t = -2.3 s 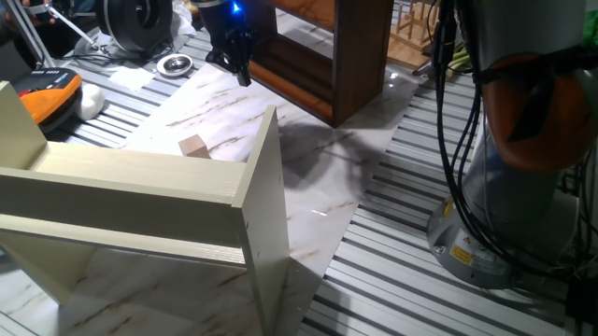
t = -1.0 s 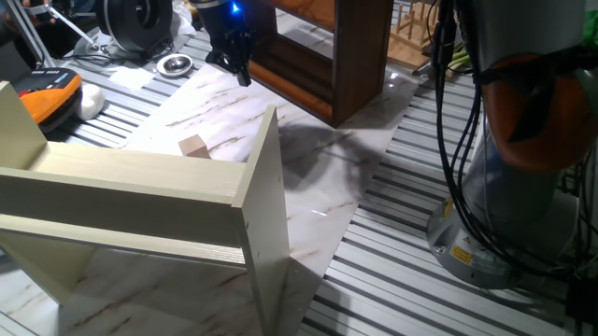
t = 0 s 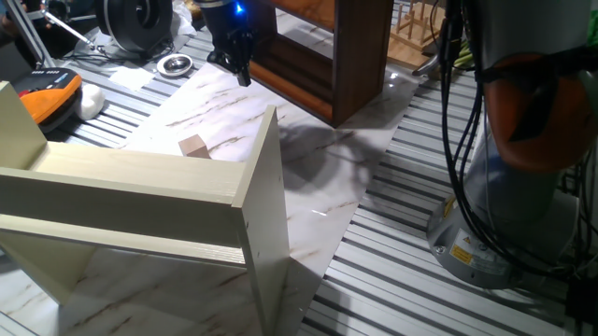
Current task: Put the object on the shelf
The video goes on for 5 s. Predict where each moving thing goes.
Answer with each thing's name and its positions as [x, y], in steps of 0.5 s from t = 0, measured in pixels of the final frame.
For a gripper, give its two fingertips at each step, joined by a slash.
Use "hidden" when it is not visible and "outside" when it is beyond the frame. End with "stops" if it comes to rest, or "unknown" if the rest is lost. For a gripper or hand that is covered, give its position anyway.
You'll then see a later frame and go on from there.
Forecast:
gripper: [244, 83]/[244, 83] [244, 83]/[244, 83] [244, 83]/[244, 83] [244, 83]/[244, 83] [244, 83]/[244, 83] [244, 83]/[244, 83] [232, 94]/[232, 94] [213, 107]/[213, 107] [204, 127]/[205, 126] [203, 138]/[207, 136] [204, 138]/[208, 136]

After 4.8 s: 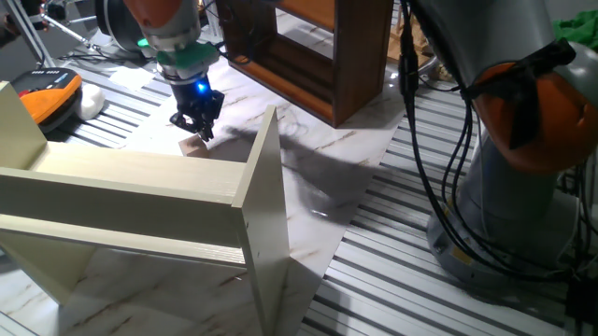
wooden block: [196, 150] [196, 150] [196, 150] [196, 150] [196, 150] [196, 150] [196, 150] [197, 150] [197, 146] [202, 134] [208, 121]
gripper: [204, 138]/[207, 136] [205, 138]/[208, 136] [201, 140]/[211, 133] [192, 144]/[203, 138] [185, 145]/[201, 136] [176, 149]/[202, 135] [178, 153]/[203, 139] [183, 153]/[201, 142] [184, 149]/[201, 138] [187, 138]/[205, 128] [196, 124]/[213, 114]

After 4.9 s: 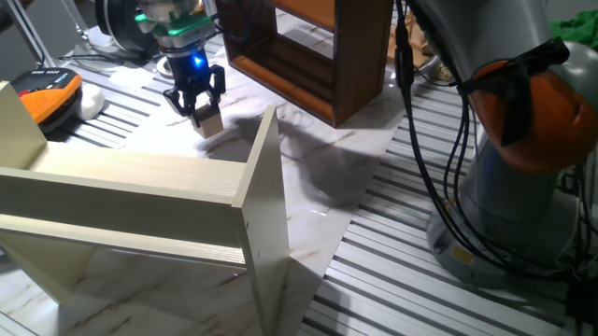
wooden block: [208, 121] [209, 121] [209, 121] [209, 121] [211, 116] [215, 102] [220, 70] [234, 37] [233, 35] [232, 34] [239, 19]
gripper: [195, 124]/[213, 114] [198, 124]/[216, 114] [198, 123]/[216, 114] [198, 123]/[215, 113] [198, 122]/[216, 112] [204, 101]/[222, 91] [209, 71]/[226, 60] [221, 39]/[239, 29] [220, 34]/[239, 25] [220, 33]/[239, 25] [223, 29]/[242, 19]

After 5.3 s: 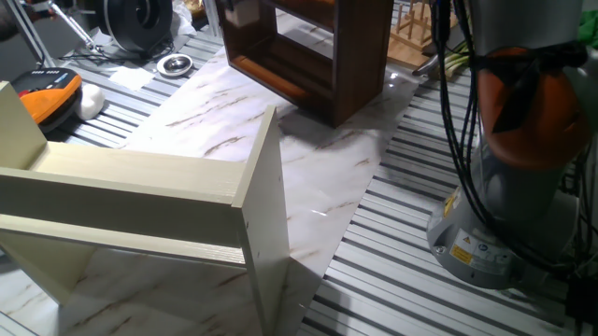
gripper: [230, 11]/[250, 2] outside outside outside outside outside outside outside outside outside outside

